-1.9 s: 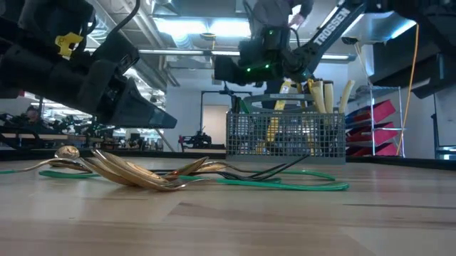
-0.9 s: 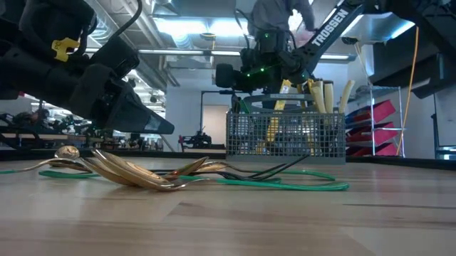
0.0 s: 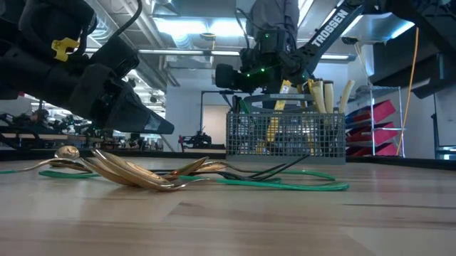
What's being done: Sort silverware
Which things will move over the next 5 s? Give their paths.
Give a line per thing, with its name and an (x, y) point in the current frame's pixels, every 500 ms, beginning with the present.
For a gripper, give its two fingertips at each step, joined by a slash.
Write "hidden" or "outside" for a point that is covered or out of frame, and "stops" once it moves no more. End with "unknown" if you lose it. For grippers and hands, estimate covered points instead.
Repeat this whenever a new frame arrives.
black utensil: (239, 119) (239, 119) (239, 119) (239, 119) (239, 120) (239, 120) (239, 120) (239, 121) (240, 121) (243, 120) (247, 115)
robot's left gripper: (173, 132)/(172, 131) (172, 134)/(171, 133) (171, 136)/(169, 135) (169, 135)/(167, 135) (168, 137)/(166, 137) stops
robot's right gripper: (229, 84)/(233, 85) (231, 66)/(235, 64) (228, 51)/(230, 52) (222, 82)/(228, 86) (217, 97)/(225, 100) (218, 98)/(223, 98) (219, 96)/(225, 92) (218, 93)/(226, 90) (216, 103)/(224, 102) (219, 104)/(221, 103) (222, 93)/(223, 93)

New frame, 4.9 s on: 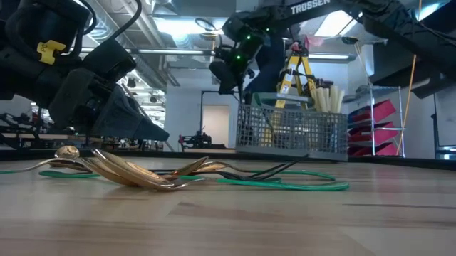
gray cutlery basket: (291, 131) (292, 132) (292, 134) (293, 135) (290, 135) (288, 135) (284, 135) (278, 134) stops
black utensil: (247, 114) (248, 116) (248, 117) (249, 119) (247, 119) (244, 117) (241, 114) (235, 109) (232, 113) (233, 118) (233, 119)
robot's right gripper: (221, 92)/(222, 92) (225, 97)/(226, 97) (225, 103)/(226, 103) (219, 101)/(220, 101) (214, 103)/(216, 103) (212, 99)/(214, 99) (213, 89)/(214, 89) (210, 74)/(211, 75) (211, 71)/(212, 72) (220, 63)/(220, 63) (210, 62)/(210, 62)

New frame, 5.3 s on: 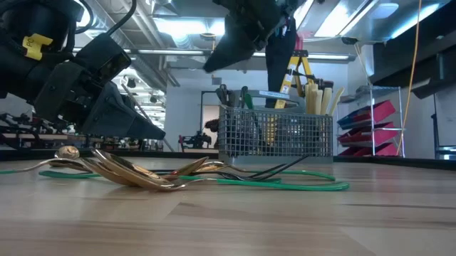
gold spoon with green handle: (264, 171) (264, 171) (261, 171) (255, 171) (252, 170) (249, 170) (245, 169) (243, 168) (242, 168) (253, 130) (267, 82)
robot's right gripper: (207, 71)/(207, 71) (240, 142)/(240, 142) (233, 169)/(232, 169) (228, 163)/(225, 164) (230, 151)/(227, 153) (233, 166)/(230, 166) (227, 148)/(225, 150) (240, 169)/(238, 169) (238, 175)/(237, 174) (234, 168)/(234, 168) (246, 89)/(246, 89)

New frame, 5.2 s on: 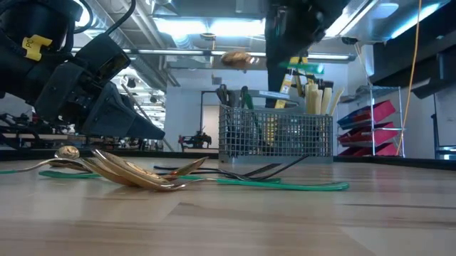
gold spoon with green handle: (272, 63) (293, 33) (303, 53) (295, 100) (294, 112) (294, 111) (294, 80) (289, 74) (283, 77) (279, 101) (282, 112)
robot's right gripper: (267, 68)/(267, 68) (288, 36)/(288, 36) (308, 60)/(308, 60) (299, 91)/(299, 91) (296, 98)/(296, 98) (300, 98)/(296, 95) (294, 63)/(290, 59) (293, 70)/(289, 66) (262, 75)/(264, 77) (280, 98)/(283, 100) (286, 109)/(288, 109)

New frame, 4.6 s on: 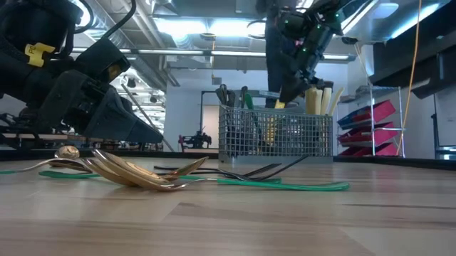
gold spoon with green handle: (279, 107) (283, 114) (283, 100) (283, 118) (276, 108) (283, 117) (287, 122) (290, 126) (285, 126) (277, 125) (268, 125)
robot's left gripper: (161, 140)/(159, 141) (161, 140)/(159, 141) (161, 141)/(158, 142) (160, 142)/(158, 143) (158, 147)/(155, 148) (158, 146)/(156, 147) (158, 147)/(155, 148) stops
robot's right gripper: (281, 103)/(284, 104) (286, 108)/(289, 109) (285, 94)/(285, 93) (290, 115)/(289, 114) (277, 99)/(279, 99) (290, 113)/(290, 112) (292, 111)/(292, 110) (298, 120)/(297, 118) (291, 120)/(290, 119) (283, 120)/(282, 119) (278, 115)/(277, 115)

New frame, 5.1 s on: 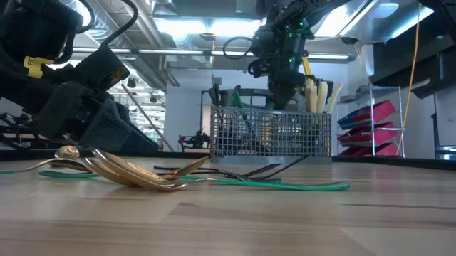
black utensil: (225, 118) (225, 118) (225, 118) (225, 118) (224, 117) (224, 116) (222, 116) (222, 117) (217, 117) (212, 117) (212, 117)
gold spoon with green handle: (266, 124) (266, 124) (266, 124) (265, 124) (264, 124) (262, 123) (255, 120) (251, 119) (244, 117) (238, 119) (237, 122)
robot's right gripper: (276, 115)/(275, 115) (274, 114)/(273, 114) (274, 114)/(273, 114) (275, 114)/(273, 114) (275, 118)/(273, 117) (277, 118)/(270, 116) (271, 115)/(264, 114) (263, 109)/(258, 108) (252, 104)/(247, 102) (249, 102)/(243, 100) (246, 100)/(243, 98)

